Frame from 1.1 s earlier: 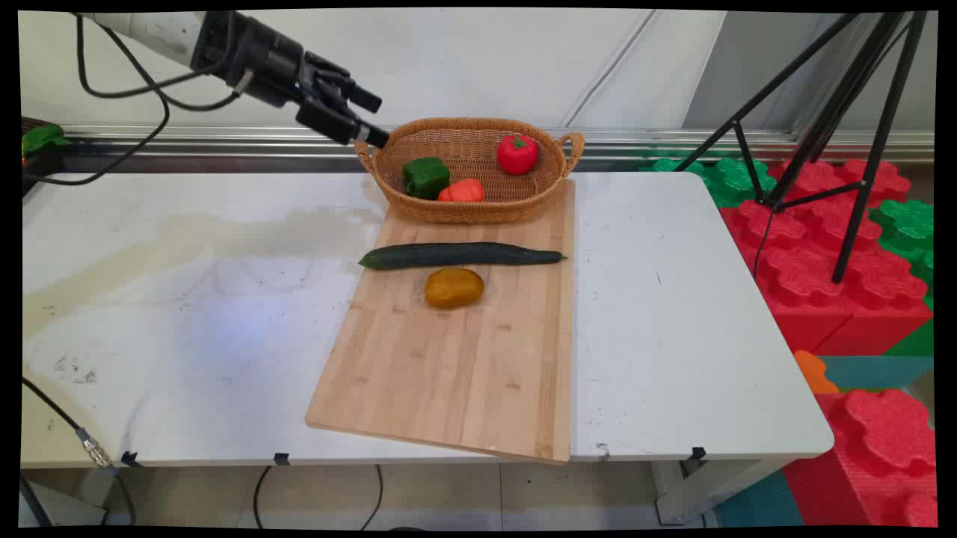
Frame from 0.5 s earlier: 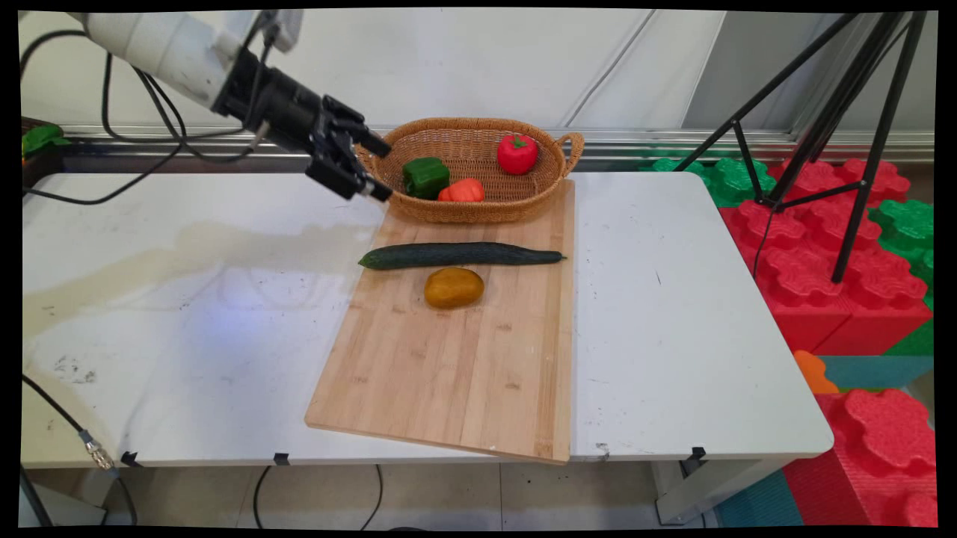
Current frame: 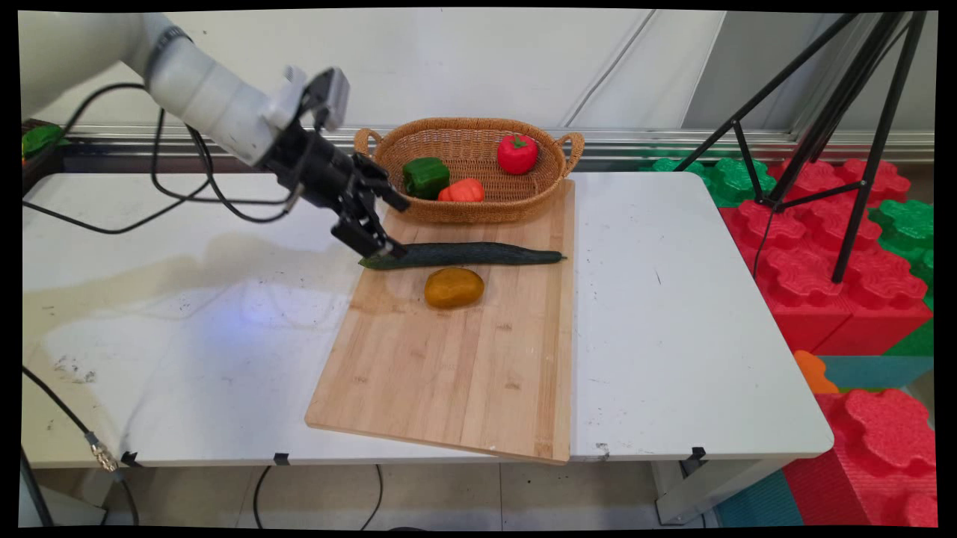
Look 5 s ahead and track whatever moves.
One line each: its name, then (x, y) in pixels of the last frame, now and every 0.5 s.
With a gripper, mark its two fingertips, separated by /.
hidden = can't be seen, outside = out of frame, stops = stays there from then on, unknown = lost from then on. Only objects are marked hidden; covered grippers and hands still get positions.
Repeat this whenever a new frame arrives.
brown potato: (455, 288) (455, 288) (455, 288) (456, 288) (460, 285) (455, 267) (443, 220) (434, 167) (435, 132) (451, 131) (465, 143)
black robot gripper: (402, 254)/(407, 206) (420, 285)/(424, 237) (440, 305)/(441, 259) (454, 311)/(453, 268) (461, 304)/(458, 270) (456, 286)/(453, 252) (443, 240)/(441, 205) (437, 186)/(433, 153) (439, 151)/(434, 120) (454, 148)/(449, 121) (468, 159)/(462, 134)

